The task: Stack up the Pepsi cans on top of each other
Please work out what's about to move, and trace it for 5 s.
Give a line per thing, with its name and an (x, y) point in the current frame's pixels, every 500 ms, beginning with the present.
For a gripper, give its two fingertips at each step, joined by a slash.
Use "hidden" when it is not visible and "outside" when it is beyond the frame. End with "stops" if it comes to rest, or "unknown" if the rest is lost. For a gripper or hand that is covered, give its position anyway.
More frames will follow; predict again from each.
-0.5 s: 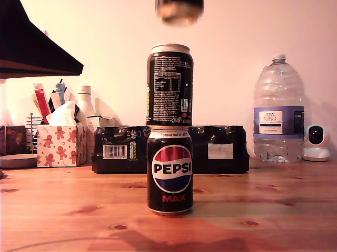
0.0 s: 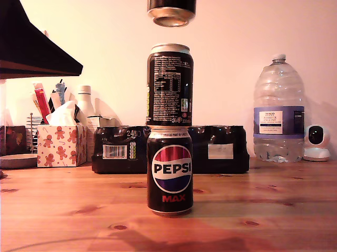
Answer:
black Pepsi Max can: (172, 6) (171, 10) (170, 13) stops
left gripper: (81, 74)/(82, 67) (80, 76)/(82, 69) (79, 78)/(81, 71) stops

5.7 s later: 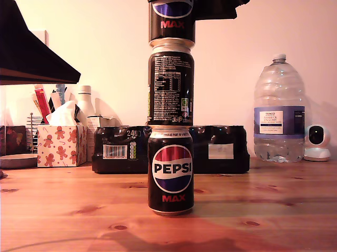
left gripper: (78, 82)/(80, 75) (78, 82)/(80, 75) (78, 82)/(80, 75) (78, 82)/(80, 75) (78, 83)/(80, 76) (80, 69)/(81, 62) (77, 45)/(78, 37) (61, 41)/(62, 33) (40, 50)/(41, 43) (19, 58)/(20, 52) outside
right gripper: (181, 15)/(155, 4) (183, 16)/(153, 3) (185, 17)/(150, 0) (182, 6)/(150, 0) outside outside outside outside outside outside outside

